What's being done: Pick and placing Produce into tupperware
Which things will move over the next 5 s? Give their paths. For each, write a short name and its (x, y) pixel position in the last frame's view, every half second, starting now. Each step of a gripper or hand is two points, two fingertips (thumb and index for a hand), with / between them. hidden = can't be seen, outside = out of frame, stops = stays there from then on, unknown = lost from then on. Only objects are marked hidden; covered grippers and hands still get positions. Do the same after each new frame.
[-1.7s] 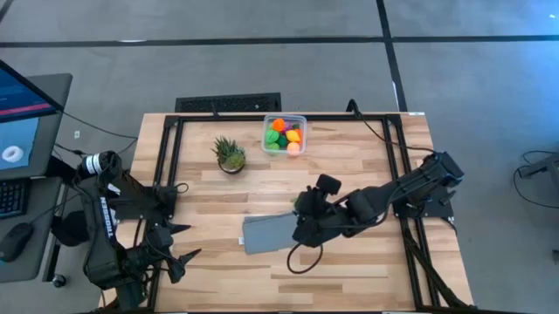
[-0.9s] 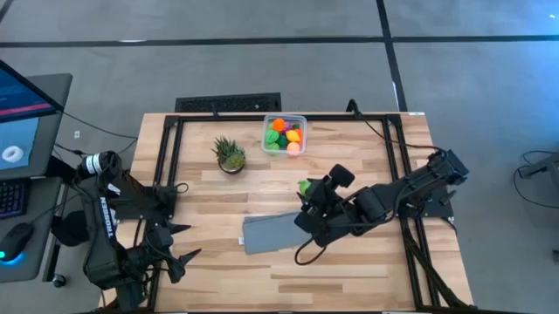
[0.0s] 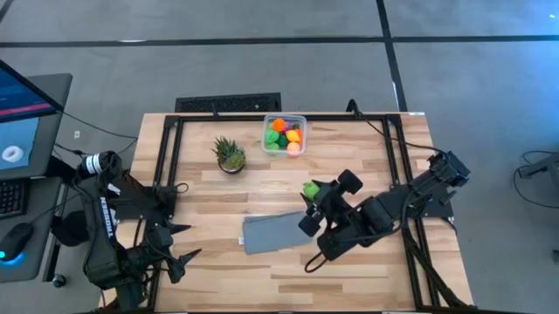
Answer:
light green toy fruit: (312, 191) (291, 188) (271, 184) (264, 171) (265, 151) (273, 128) (284, 115) (286, 119) (284, 126) (284, 127) (280, 143)
robot's right gripper: (303, 192)/(314, 180) (284, 199)/(293, 185) (258, 196)/(263, 180) (248, 178)/(253, 163) (250, 155)/(255, 143) (263, 135)/(269, 125) (279, 115)/(287, 107) (276, 129)/(284, 122) stops

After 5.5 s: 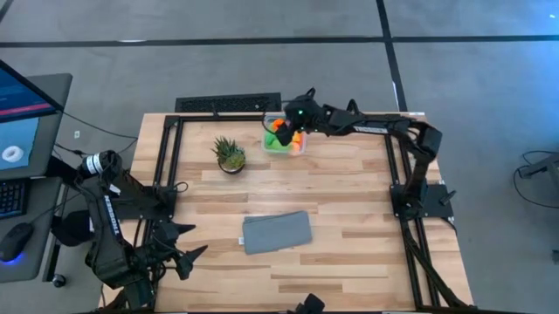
robot's left gripper: (196, 226)/(207, 245) (196, 223)/(208, 241) (216, 211)/(227, 233) (217, 173)/(236, 194) (208, 131)/(232, 153) (264, 156)/(257, 195) (269, 138)/(256, 170) (227, 125)/(227, 153) (214, 136)/(215, 161) (218, 139)/(216, 163) (206, 149)/(204, 171)
robot's right gripper: (277, 127)/(285, 119) (284, 114)/(292, 104) (321, 139)/(325, 125) (371, 169)/(365, 149) (362, 157)/(357, 138) (375, 176)/(365, 155) (399, 180)/(389, 159) (394, 174)/(387, 156) (383, 184)/(376, 169) (382, 181)/(377, 166) (365, 182)/(361, 168)

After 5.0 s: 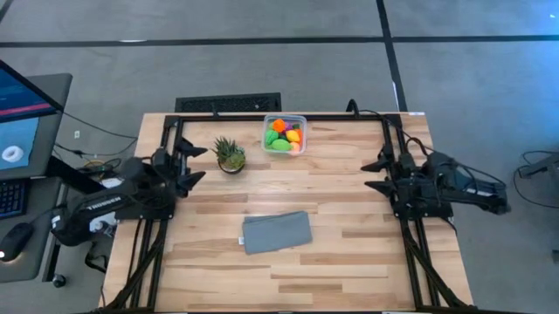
robot's left gripper: (206, 149)/(204, 171) (214, 146)/(217, 166) (217, 156)/(219, 176) (210, 157)/(213, 179) (212, 161)/(213, 183) (212, 162)/(213, 184) (214, 162)/(216, 183) (217, 169)/(217, 191) (220, 176)/(218, 197) stops
robot's right gripper: (365, 182)/(361, 168) (360, 180)/(357, 167) (361, 182)/(357, 168) (363, 182)/(358, 169) (361, 179)/(357, 165) (354, 183)/(352, 170) (349, 179)/(350, 166) stops

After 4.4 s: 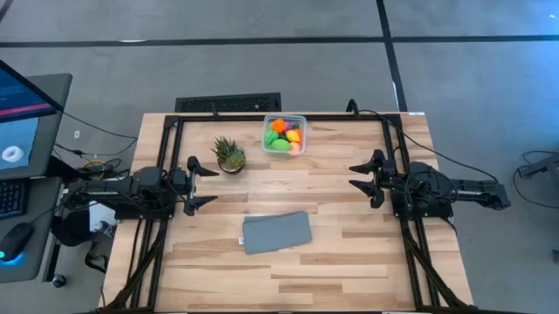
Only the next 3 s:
human hand: outside outside outside (1, 240)/(17, 224) (0, 244)/(12, 230) stops

